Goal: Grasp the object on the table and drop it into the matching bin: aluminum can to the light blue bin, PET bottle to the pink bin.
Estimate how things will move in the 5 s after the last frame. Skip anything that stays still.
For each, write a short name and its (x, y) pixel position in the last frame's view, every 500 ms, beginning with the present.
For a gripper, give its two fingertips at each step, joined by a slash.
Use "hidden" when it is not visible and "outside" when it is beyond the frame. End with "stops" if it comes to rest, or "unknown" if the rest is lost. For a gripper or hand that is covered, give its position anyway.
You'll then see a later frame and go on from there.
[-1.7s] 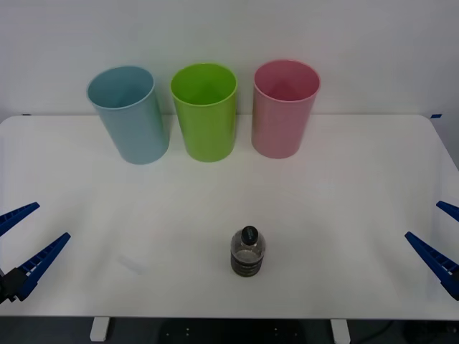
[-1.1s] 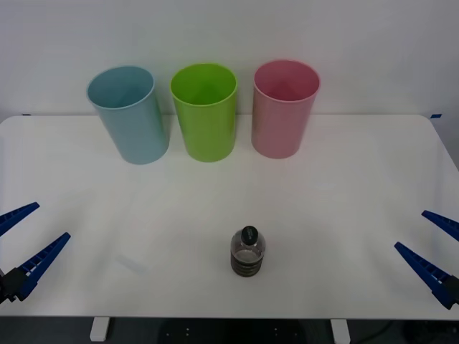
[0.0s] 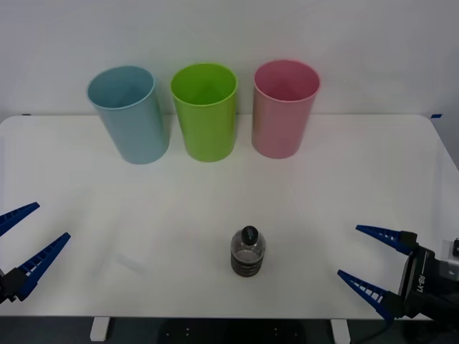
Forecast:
PET bottle with black cap: (247, 252) (247, 252) (247, 252) (247, 252) (247, 252) (247, 252) (247, 252) (247, 253) (248, 249) (262, 225) (278, 199)
robot's right gripper: (344, 270)/(360, 230) (315, 276)/(329, 233) (289, 278)/(304, 236) (269, 278)/(285, 235) (250, 278)/(267, 235) (233, 274)/(252, 232) (222, 272)/(242, 231) (227, 259)/(236, 241) (231, 252)/(236, 241) (242, 237)/(247, 228) (256, 209)/(263, 201)

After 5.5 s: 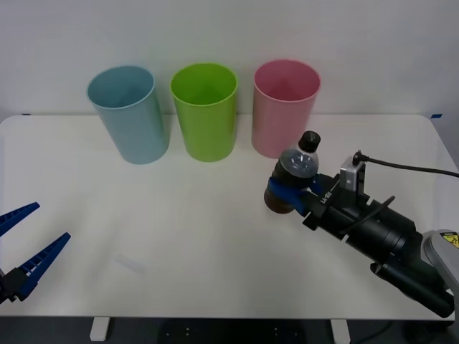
PET bottle with black cap: (293, 174) (313, 125) (332, 76) (333, 35) (323, 19) (312, 18) (307, 19) (293, 78) (284, 111) (282, 118) (281, 118)
robot's right gripper: (271, 176)/(279, 169) (289, 137)/(296, 132) (305, 80)/(312, 75) (310, 36)/(318, 33) (303, 21)/(312, 18) (294, 20)/(303, 17) (290, 21)/(300, 18) (274, 27)/(310, 14) (268, 31)/(303, 20) (267, 55)/(302, 40) (275, 90)/(308, 70)

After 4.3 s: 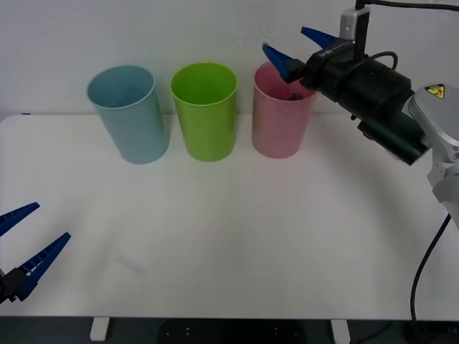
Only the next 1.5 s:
robot's right gripper: (266, 44)/(301, 30) (272, 77)/(306, 59) (281, 119)/(311, 93) (299, 165)/(324, 129)

